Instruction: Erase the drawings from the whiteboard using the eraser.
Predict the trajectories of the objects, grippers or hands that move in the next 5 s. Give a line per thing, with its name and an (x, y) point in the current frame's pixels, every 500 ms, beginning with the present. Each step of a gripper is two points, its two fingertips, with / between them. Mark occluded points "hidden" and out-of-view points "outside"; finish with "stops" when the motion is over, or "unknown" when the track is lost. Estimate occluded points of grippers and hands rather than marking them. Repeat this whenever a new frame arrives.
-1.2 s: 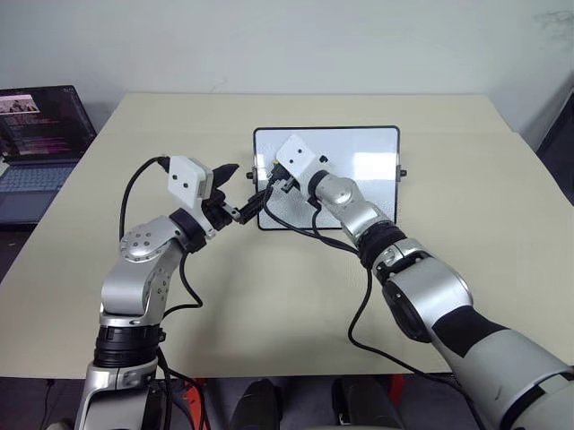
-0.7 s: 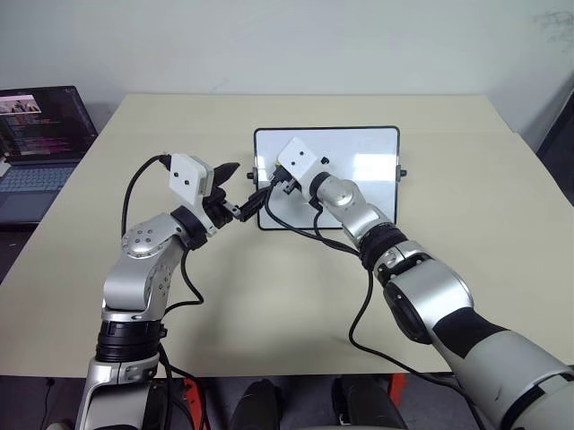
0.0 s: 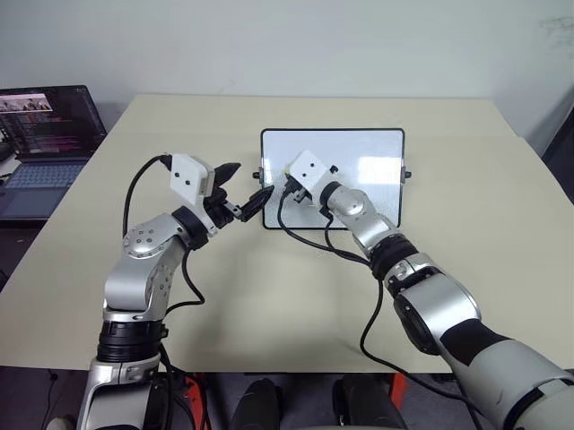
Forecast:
yellow and black eraser: (297, 171) (324, 177) (326, 174) (344, 160) (370, 159) (406, 179) (441, 200) (443, 215) (445, 231) (442, 232) (439, 229)
left gripper: (241, 164)/(274, 185) (248, 163)/(281, 185) (248, 163)/(281, 185) (248, 162)/(281, 184) (251, 163)/(283, 187) (262, 175)/(292, 199) (275, 188)/(303, 214) (283, 209)/(305, 240) (292, 230)/(306, 265) stops
right gripper: (289, 176)/(305, 163) (315, 182)/(332, 169) (317, 178)/(334, 166) (334, 163)/(354, 154) (359, 160)/(380, 154) (395, 179)/(417, 175) (430, 199)/(452, 196) (431, 214)/(454, 211) (432, 228)/(455, 226) (429, 228)/(453, 227) (425, 224)/(450, 223)

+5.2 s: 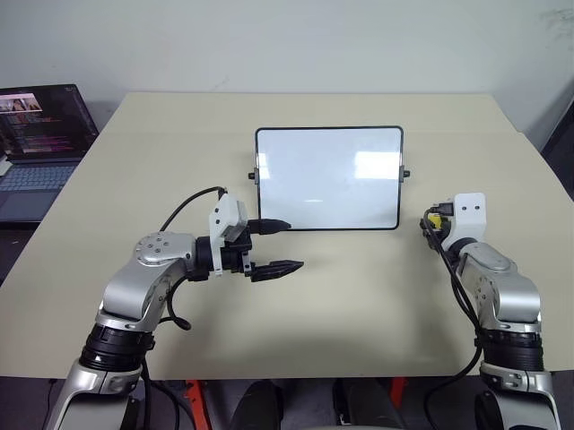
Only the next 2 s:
left gripper: (291, 226)/(304, 262) (291, 224)/(304, 262) (277, 197)/(298, 227) (235, 211)/(268, 224) (197, 235)/(239, 235)
right gripper: (423, 222)/(449, 221) (413, 219)/(459, 218) (415, 216)/(462, 216) (429, 229)/(476, 232) (439, 254)/(484, 257)

